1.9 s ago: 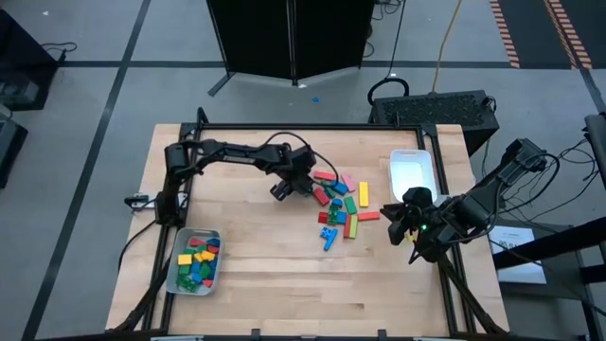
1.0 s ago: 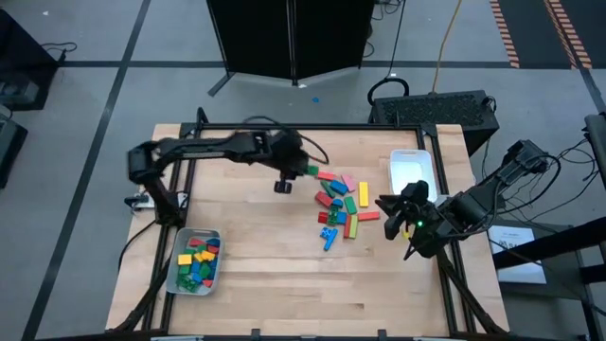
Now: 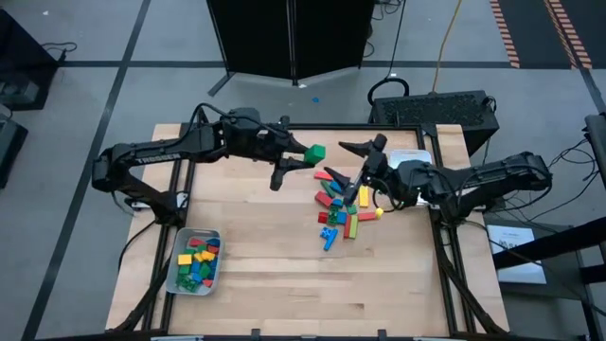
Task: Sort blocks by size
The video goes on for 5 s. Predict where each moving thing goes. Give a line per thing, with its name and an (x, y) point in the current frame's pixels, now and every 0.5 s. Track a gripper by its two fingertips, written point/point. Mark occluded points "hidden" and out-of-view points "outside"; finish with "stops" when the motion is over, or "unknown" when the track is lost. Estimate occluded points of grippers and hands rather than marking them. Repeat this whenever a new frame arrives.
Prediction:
green cube: (315, 153) (315, 160) (315, 164) (316, 160) hidden hidden hidden (402, 194) stops
robot's left gripper: (315, 156)/(314, 164) (316, 162)/(315, 170) (316, 164)/(314, 173) (317, 162)/(315, 171) (317, 160)/(315, 171) (299, 147)/(303, 164) (296, 148)/(300, 166) (296, 149)/(301, 166) (306, 173)/(308, 188) (322, 190)/(318, 205) (324, 195)/(319, 209)
robot's right gripper: (326, 166)/(339, 144) (306, 173)/(315, 147) (306, 167)/(309, 159) (307, 166)/(311, 151) (308, 163)/(311, 154) (342, 136)/(348, 130) (405, 162)/(413, 161) (392, 172)/(415, 173) (354, 163)/(371, 155) (355, 177)/(370, 166) (359, 177)/(374, 166)

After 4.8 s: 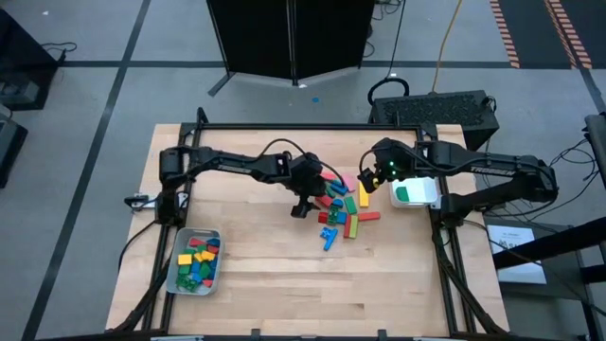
red arch block: (322, 197) (320, 186) (318, 174) (315, 163) (308, 136) (303, 122) (304, 125) (306, 128) stops
robot's left gripper: (325, 195)/(320, 209) (321, 196)/(319, 208) (321, 195)/(320, 200) (321, 160)/(322, 166) (311, 100)/(313, 106) (317, 109)/(318, 116) (318, 113)/(319, 120) (319, 114)/(320, 121) (323, 118)/(324, 125) stops
robot's right gripper: (359, 177)/(374, 166) (359, 177)/(374, 166) (359, 177)/(374, 166) (354, 174)/(368, 163) (330, 136)/(338, 123) (330, 136)/(334, 120) (321, 140)/(323, 120) (318, 140)/(321, 118) (319, 140)/(321, 117) (314, 143)/(316, 121) (313, 139)/(315, 124)

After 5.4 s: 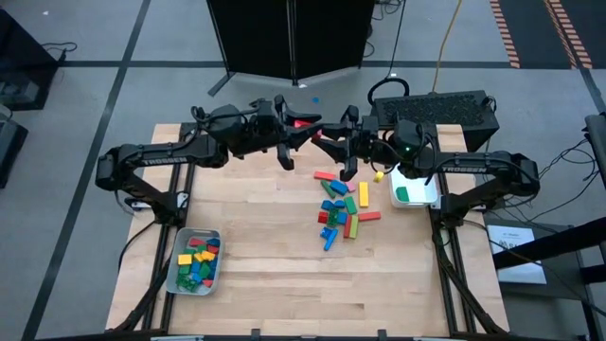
red arch block: (308, 129) (306, 127) hidden hidden hidden hidden (417, 170) stops
robot's left gripper: (323, 119)/(324, 126) (323, 116)/(325, 132) (308, 98)/(315, 118) (294, 95)/(304, 115) (295, 97)/(305, 116) (295, 115)/(305, 133) (322, 175)/(319, 194) (331, 182)/(327, 199) (327, 177)/(324, 194) (327, 183)/(324, 198) (324, 191)/(322, 199)
robot's right gripper: (314, 135)/(315, 128) (313, 136)/(314, 128) (313, 130)/(314, 123) (348, 122)/(354, 119) (409, 157)/(417, 157) (396, 160)/(410, 159) (395, 160)/(410, 159) (395, 161)/(410, 158) (392, 160)/(407, 157) (388, 159)/(403, 156) (387, 159)/(402, 155)

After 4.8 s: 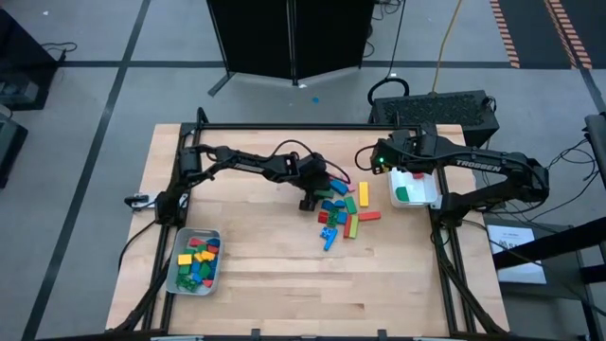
long dark green block: (323, 193) hidden (324, 175) (320, 149) (321, 152) (323, 154) (324, 154) (325, 153) (332, 153) hidden hidden
robot's left gripper: (325, 186)/(322, 199) (321, 194)/(321, 199) (322, 174)/(322, 179) (321, 144)/(322, 150) (323, 148)/(324, 154) (326, 151)/(327, 157) (326, 151)/(328, 157) (327, 149)/(329, 155) (316, 140)/(322, 158) (311, 142)/(316, 160) (314, 149)/(319, 166)
robot's right gripper: (387, 159)/(402, 156) (379, 160)/(393, 156) (361, 154)/(374, 150) (330, 148)/(338, 145) (329, 147)/(335, 145) (330, 149)/(337, 147) (331, 149)/(335, 148) (332, 149)/(334, 149) (335, 148)/(336, 148) (390, 156)/(392, 156) (410, 159)/(416, 159)

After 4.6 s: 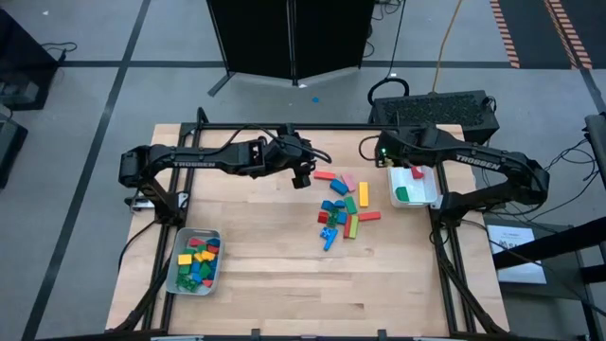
long red block: (324, 175) (324, 175) (324, 175) (324, 175) (324, 176) (323, 178) (320, 184) (317, 190) (315, 193) (314, 193) (318, 174)
blue rectangular block: (338, 187) (338, 187) (338, 187) (338, 187) (339, 187) (339, 190) (339, 200) (340, 209) stops
green rectangular block: (350, 205) (350, 205) (350, 205) (350, 205) (350, 205) (352, 206) (355, 210) (358, 214) stops
blue cube: (341, 218) (341, 218) (341, 218) (341, 218) (341, 218) (341, 220) (340, 224) (340, 228) stops
dark green rounded block: (332, 218) (332, 218) (332, 218) (332, 218) (332, 218) (331, 218) (326, 218) (322, 218) stops
red cube: (323, 218) (323, 218) (323, 218) (323, 218) (323, 218) (321, 220) (317, 224) (313, 229) stops
small blue block: (338, 204) (338, 204) (338, 204) (338, 204) (338, 204) (339, 206) (340, 213) (341, 219) stops
robot's left gripper: (310, 142)/(316, 160) (315, 154)/(320, 171) (322, 176)/(321, 192) (324, 166)/(327, 181) (327, 176)/(328, 189) (325, 196)/(329, 206) (320, 204)/(323, 217) (317, 184)/(321, 197) (311, 189)/(313, 202) (310, 193)/(311, 197) (317, 175)/(318, 179)
robot's right gripper: (398, 158)/(400, 158) (407, 160)/(416, 159) (403, 161)/(419, 159) (400, 160)/(415, 157) (396, 158)/(411, 155) (394, 159)/(408, 156) (390, 158)/(404, 154) (389, 157)/(403, 153) (389, 157)/(403, 153) (388, 157)/(402, 153) (364, 154)/(376, 149)

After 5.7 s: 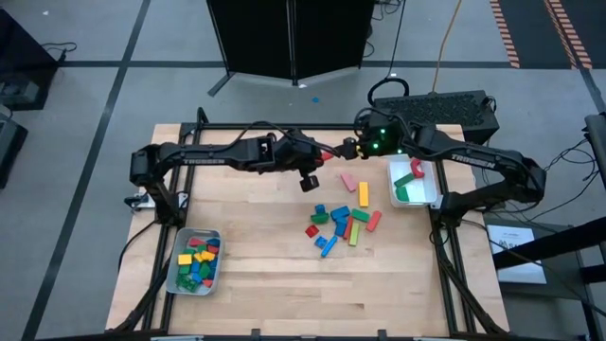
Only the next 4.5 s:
long red block: (326, 155) (327, 155) (328, 155) (329, 155) hidden (400, 177) hidden hidden (402, 167) (402, 167)
robot's left gripper: (320, 156)/(322, 161) (320, 156)/(322, 161) (320, 155)/(322, 161) (306, 145)/(314, 165) (316, 150)/(324, 169) (350, 175)/(351, 195) (357, 170)/(360, 188) (341, 177)/(347, 193) (334, 203)/(341, 216) (331, 184)/(337, 198)
robot's right gripper: (332, 150)/(341, 149) (322, 155)/(328, 154) (326, 155)/(327, 154) (363, 150)/(365, 150) (404, 164)/(410, 163) (403, 166)/(418, 164) (404, 166)/(417, 164) (400, 164)/(413, 161) (394, 162)/(407, 159) (390, 162)/(402, 159)

